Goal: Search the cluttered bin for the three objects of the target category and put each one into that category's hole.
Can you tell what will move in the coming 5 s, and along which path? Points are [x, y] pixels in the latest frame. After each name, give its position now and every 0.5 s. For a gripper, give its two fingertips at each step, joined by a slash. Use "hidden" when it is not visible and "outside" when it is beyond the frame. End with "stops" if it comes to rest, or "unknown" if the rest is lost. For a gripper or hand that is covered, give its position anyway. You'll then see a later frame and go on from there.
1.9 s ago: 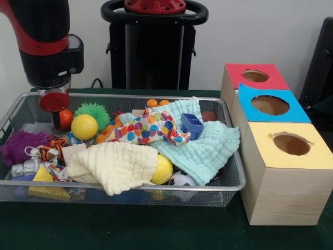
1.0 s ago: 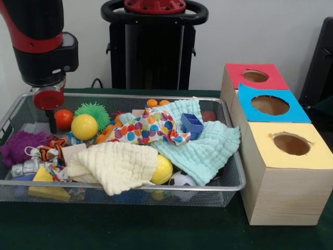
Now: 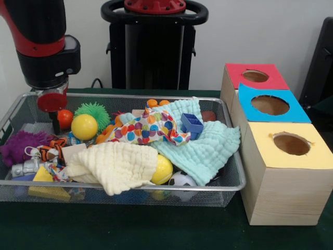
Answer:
gripper: [56, 128]/[53, 115] [62, 130]/[59, 117] [65, 131]/[61, 118] [67, 134]/[63, 122] [72, 137]/[68, 125] [73, 138]/[69, 125] [68, 140]/[65, 127] [65, 144]/[62, 131] [66, 146]/[63, 134] [69, 148]/[66, 136] [72, 149]/[69, 137]

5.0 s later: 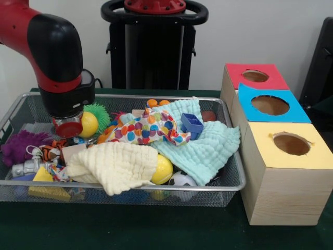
crumpled clear plastic bottle: [85, 141] [86, 140] [87, 138] [88, 138] [87, 131] [86, 122] [87, 112] [90, 98] [97, 84] [107, 80] [113, 81]
smooth yellow ball: [85, 124] [85, 121] [80, 122] [81, 121] [62, 130] [41, 128] [34, 130] [31, 132] stops
gripper: [71, 149]/[68, 137] [70, 145]/[69, 140] [69, 144]/[69, 143] [70, 143]/[70, 141] [70, 135]/[69, 133] [67, 126]/[67, 125] [66, 118]/[65, 117] [67, 104]/[67, 103] [75, 87]/[74, 86] [84, 84]/[84, 83] [89, 87]/[88, 85]

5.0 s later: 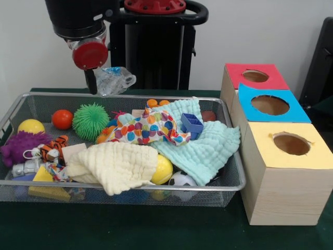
crumpled clear plastic bottle: [113, 81] [120, 76] [136, 73] [153, 77] [163, 82] [174, 83] [188, 84] [209, 82] [229, 81] [248, 80] [257, 89]
gripper: [89, 87]/[88, 85] [96, 82]/[95, 80] [110, 79]/[109, 77] [126, 82]/[125, 80] [138, 88]/[137, 86] [149, 90]/[148, 88] [161, 89]/[160, 88] [180, 88]/[179, 86] [200, 87]/[199, 85] [221, 86]/[219, 85] [231, 93]/[230, 92]

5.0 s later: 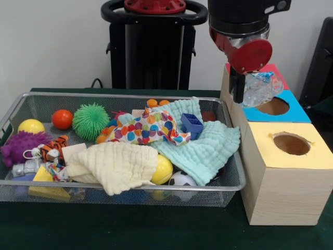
crumpled clear plastic bottle: [258, 90] [267, 92] [278, 90] [276, 76] [270, 60] [268, 65] [266, 81] [269, 92] [267, 101] [264, 102] [267, 98]
gripper: [231, 95]/[230, 93] [243, 97]/[241, 95] [254, 93]/[253, 92] [249, 80]/[248, 79] [245, 65]/[244, 64] [242, 69]/[242, 68] [239, 85]/[239, 83] [243, 96]/[242, 94] [242, 103]/[241, 102] [239, 105]/[239, 104] [244, 101]/[244, 100]

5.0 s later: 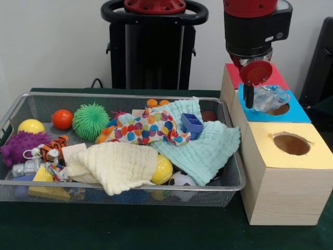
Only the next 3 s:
gripper: [244, 101]/[244, 100] [249, 98]/[248, 97] [250, 99]/[249, 96] [253, 103]/[247, 91] [254, 100]/[248, 88] [196, 94]/[189, 82] [90, 68]/[85, 56]

